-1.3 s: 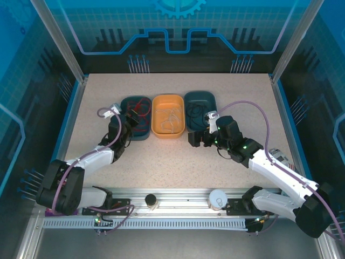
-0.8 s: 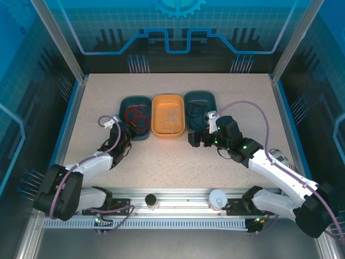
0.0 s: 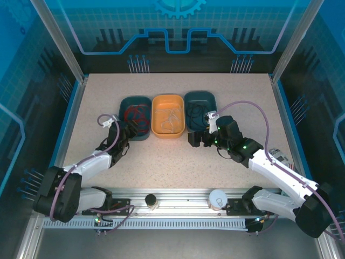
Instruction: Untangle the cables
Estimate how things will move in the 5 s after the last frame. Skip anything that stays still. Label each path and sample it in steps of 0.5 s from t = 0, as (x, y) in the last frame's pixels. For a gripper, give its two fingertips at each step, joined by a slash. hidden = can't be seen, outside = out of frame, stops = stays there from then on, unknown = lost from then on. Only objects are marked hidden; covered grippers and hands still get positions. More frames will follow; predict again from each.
robot's left gripper: (126, 129)/(132, 124) (118, 124)/(132, 113) (107, 122)/(124, 112) (96, 137)/(115, 129) (103, 136)/(123, 133) (110, 137)/(129, 138) (116, 130)/(134, 134) (117, 124)/(135, 127) (117, 120)/(133, 122) stops
robot's right gripper: (190, 134)/(207, 129) (190, 134)/(207, 129) (200, 129)/(219, 127) (219, 122)/(240, 124) (227, 124)/(248, 126) (231, 124)/(251, 125) (233, 122)/(253, 124) (231, 121)/(251, 122) (226, 120)/(246, 120) stops

